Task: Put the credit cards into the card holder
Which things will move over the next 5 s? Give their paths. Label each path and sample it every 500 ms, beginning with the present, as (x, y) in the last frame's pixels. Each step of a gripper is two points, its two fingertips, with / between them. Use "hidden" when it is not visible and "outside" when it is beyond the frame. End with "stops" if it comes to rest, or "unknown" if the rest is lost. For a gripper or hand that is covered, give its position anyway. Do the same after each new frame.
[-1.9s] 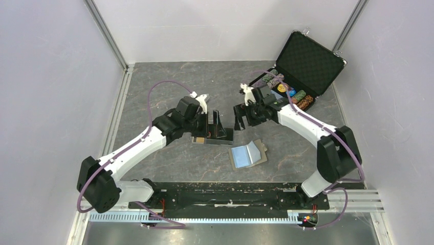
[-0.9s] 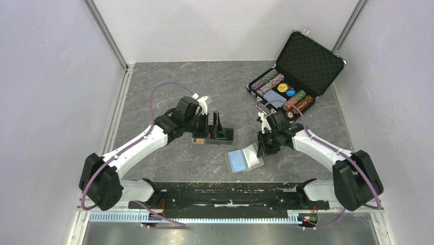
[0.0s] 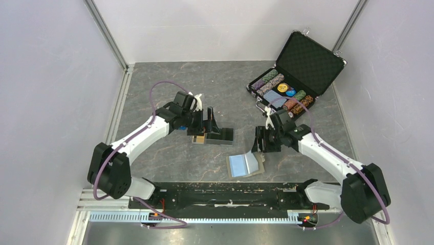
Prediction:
robot's left gripper: (205, 134)/(219, 132) (213, 134)/(223, 131) (221, 130)/(227, 129) (221, 133)/(226, 132) (222, 133)/(226, 133) (223, 134)/(223, 134) (224, 136)/(225, 136) (223, 136)/(226, 136) (212, 134)/(217, 134) (214, 128)/(219, 128) (219, 135)/(220, 135)
robot's right gripper: (252, 151)/(262, 151) (243, 130)/(252, 130) (235, 128)/(239, 129) (232, 132)/(235, 133) (231, 135)/(233, 135) (231, 135)/(233, 136) (231, 135)/(232, 135) (230, 135)/(231, 135) (230, 140)/(232, 140) stops

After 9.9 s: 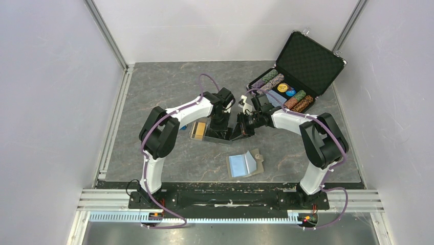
black credit card: (214, 131) (214, 131) (214, 131) (214, 131) (214, 131) (214, 131) (214, 131) (214, 131) (216, 130) (219, 128) (222, 120)
robot's left gripper: (221, 137)/(225, 137) (216, 132)/(225, 133) (223, 136)/(223, 136) (221, 137)/(222, 137) (221, 135)/(221, 135) (222, 135)/(224, 135) (221, 137)/(222, 137) (222, 135)/(222, 135) (225, 135)/(227, 135) (229, 135)/(229, 135) (223, 124)/(223, 124)
robot's right gripper: (231, 139)/(231, 139) (231, 139)/(231, 139) (231, 139)/(231, 139) (231, 139)/(231, 139) (231, 139)/(231, 139) (231, 139)/(231, 139) (231, 139)/(231, 139) (231, 140)/(231, 140) (231, 140)/(231, 140) (231, 139)/(231, 140) (233, 128)/(239, 129)

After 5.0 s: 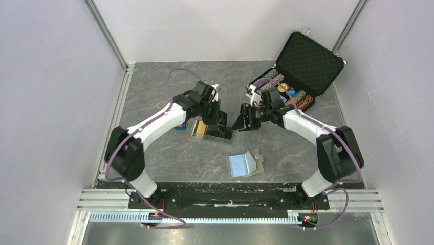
clear card tray: (213, 132) (213, 132) (213, 132) (213, 132) (213, 132) (213, 132) (216, 124) (217, 119) stops
black credit card: (221, 120) (227, 126) (232, 128) (234, 129) (239, 137) (246, 146) (247, 153) (250, 160) stops
robot's left gripper: (224, 124)/(224, 124) (228, 130)/(228, 130) (236, 131)/(236, 131) (234, 132)/(237, 130) (220, 140)/(221, 140) (220, 149)/(220, 149) (231, 134)/(231, 134) (225, 154)/(225, 154) (226, 165)/(226, 165) (227, 167)/(227, 167) (224, 164)/(224, 164)
robot's right gripper: (232, 129)/(238, 129) (237, 135)/(242, 135) (237, 131)/(237, 131) (238, 129)/(238, 129) (242, 137)/(242, 137) (249, 147)/(249, 147) (251, 153)/(251, 153) (254, 163)/(254, 163) stops

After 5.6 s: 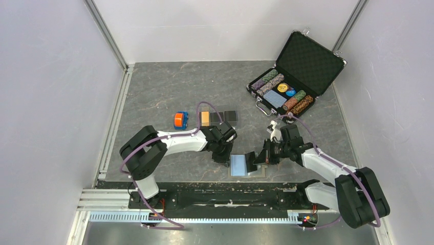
card holder with blue sleeves: (246, 166) (246, 166) (246, 167) (247, 167) (247, 167) (247, 167) (246, 166) (241, 159) (237, 153) (234, 154) (233, 154)
black credit card: (251, 162) (250, 164) (250, 166) (249, 165) (248, 166) (244, 166) (239, 164) (236, 158) (233, 152) (231, 153) (230, 154)
robot's left gripper: (229, 166)/(229, 166) (229, 166)/(229, 166) (229, 166)/(229, 166) (229, 166)/(229, 166) (229, 166)/(229, 166) (229, 166)/(229, 166) (229, 166)/(229, 166) (222, 151)/(222, 151) (222, 148)/(223, 148) stops
robot's right gripper: (253, 163)/(253, 163) (253, 165)/(253, 165) (253, 168)/(253, 168) (252, 168)/(252, 168) (251, 167)/(251, 167) (248, 168)/(248, 168) (241, 166)/(241, 166) (233, 150)/(233, 150) (230, 150)/(239, 152) (230, 152)/(236, 153) (229, 154)/(233, 154)

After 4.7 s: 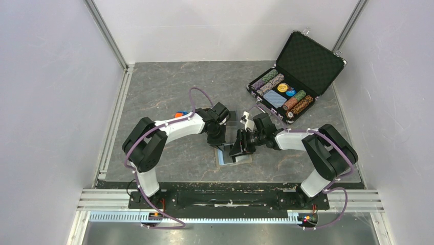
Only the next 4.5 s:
robot's left gripper: (223, 149)/(223, 149) (219, 146)/(223, 145) (220, 149)/(223, 149) (218, 153)/(223, 152) (218, 150)/(224, 149) (217, 151)/(221, 150) (216, 154)/(221, 153) (218, 153)/(223, 152) (223, 151)/(227, 150) (229, 152)/(232, 151)
robot's right gripper: (230, 154)/(234, 155) (229, 154)/(233, 154) (228, 155)/(231, 155) (227, 155)/(231, 156) (225, 156)/(231, 156) (227, 155)/(231, 155) (227, 158)/(230, 158) (229, 160)/(230, 160) (225, 158)/(231, 158) (229, 149)/(239, 148)

